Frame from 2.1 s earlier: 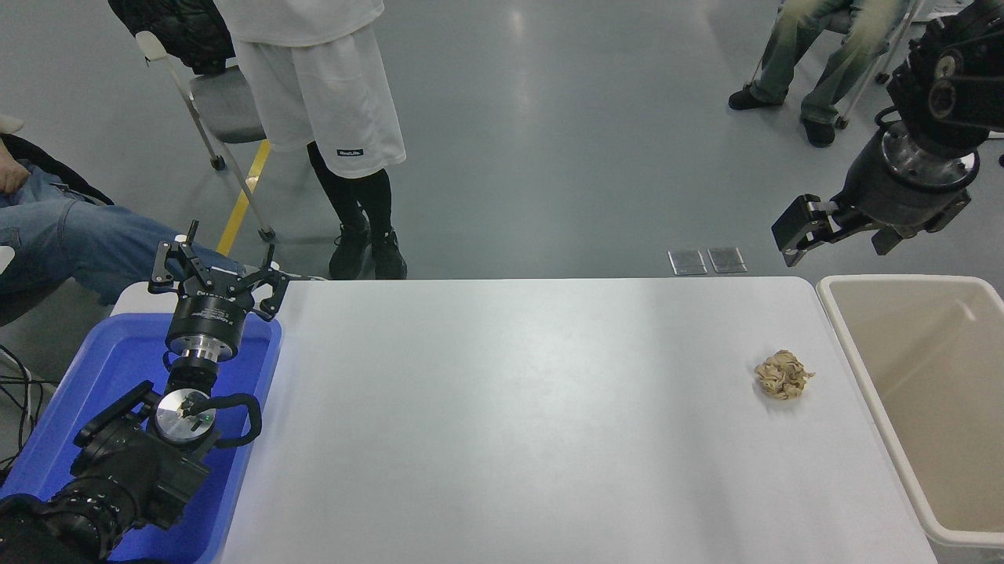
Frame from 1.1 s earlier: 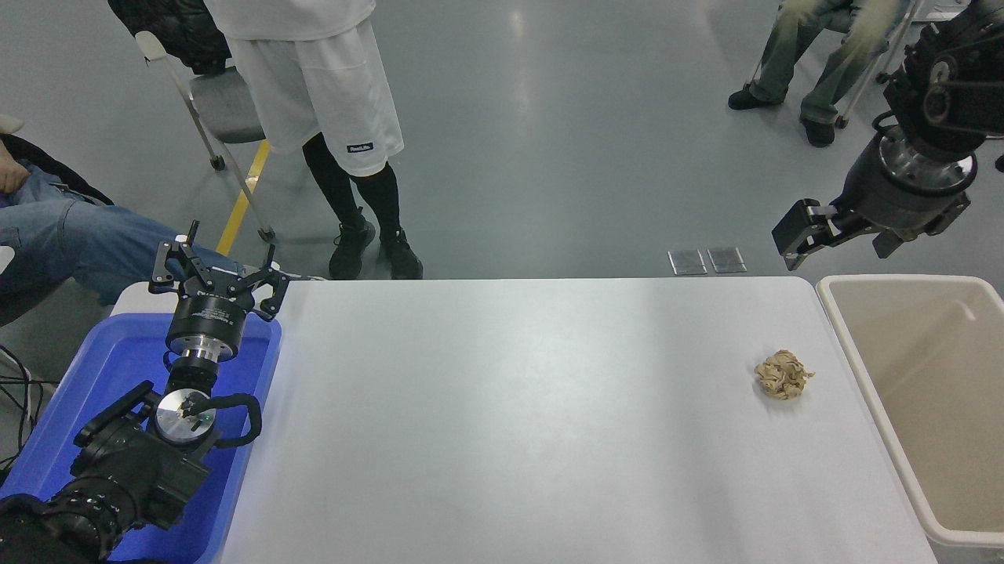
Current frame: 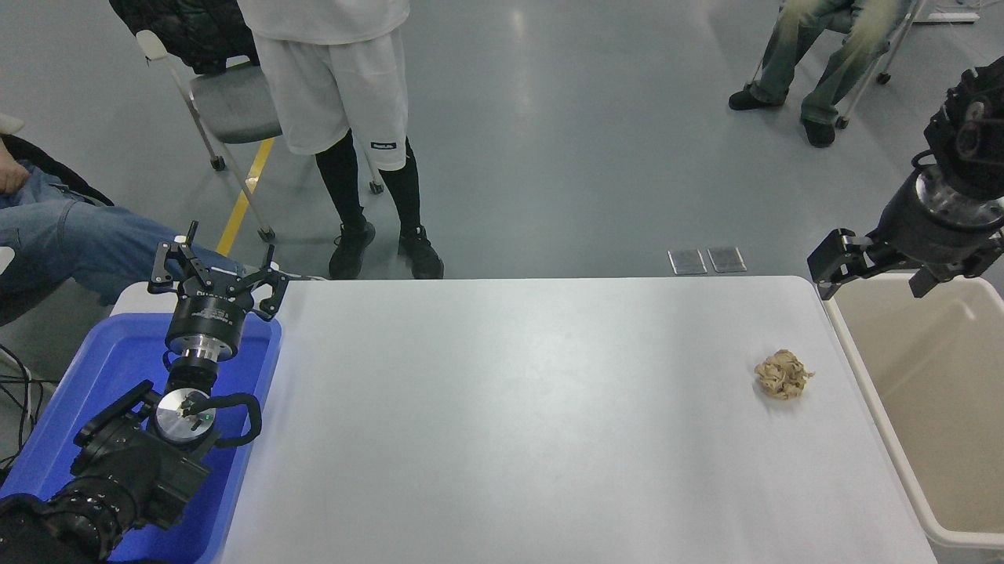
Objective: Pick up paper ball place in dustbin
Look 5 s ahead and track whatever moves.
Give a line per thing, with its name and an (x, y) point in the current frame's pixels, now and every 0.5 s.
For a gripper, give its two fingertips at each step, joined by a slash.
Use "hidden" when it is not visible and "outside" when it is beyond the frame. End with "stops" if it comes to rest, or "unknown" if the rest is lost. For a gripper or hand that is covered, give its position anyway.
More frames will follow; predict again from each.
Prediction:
robot's right gripper: (825, 291)/(912, 288) (809, 306)/(883, 316) (803, 318)/(870, 334) (781, 344)/(843, 360) (747, 359)/(805, 372) (744, 361)/(802, 372) (751, 365)/(810, 374) (759, 363)/(809, 370) (782, 374)/(782, 374) (783, 371)/(783, 371) (776, 366)/(776, 366)

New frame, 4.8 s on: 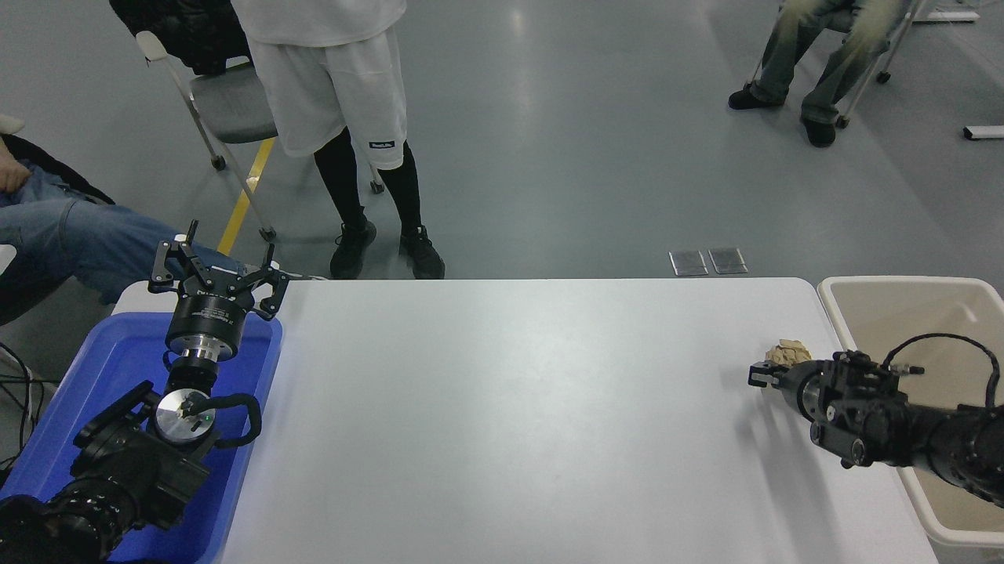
crumpled brown paper ball: (788, 360) (789, 362) (821, 342) (860, 261) (878, 211) (930, 222) hidden hidden hidden (990, 374) hidden
robot's right gripper: (778, 366)/(778, 366) (786, 366)/(786, 366) (810, 348)/(810, 348) (854, 259)/(854, 259) (862, 204)/(862, 204) (946, 232)/(946, 232) outside outside outside (988, 377)/(988, 377) (955, 363)/outside

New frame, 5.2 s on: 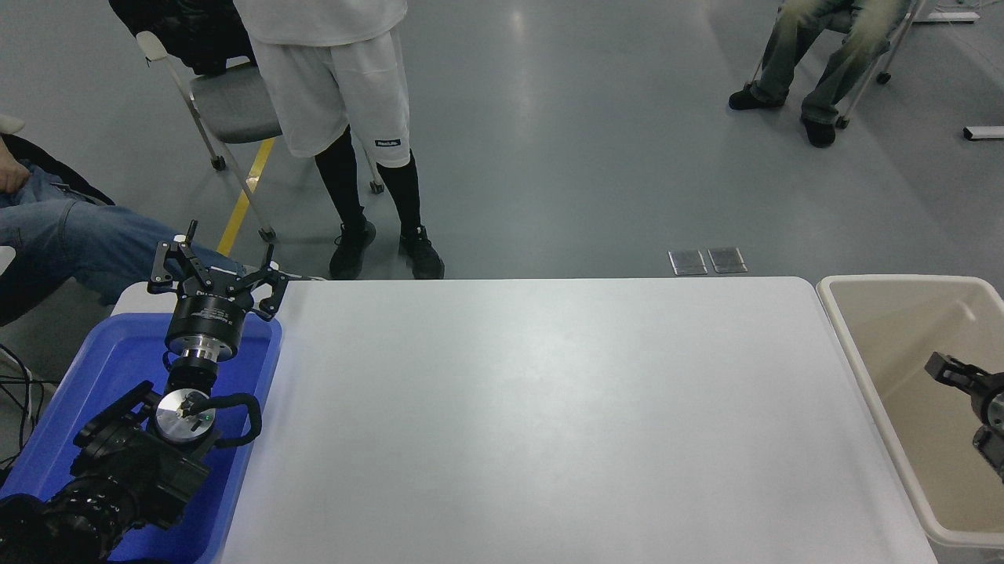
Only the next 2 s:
robot's right gripper: (954, 361)/outside (966, 317)/outside (925, 256)/(912, 315) (851, 230)/(810, 280) (832, 235)/(773, 269)

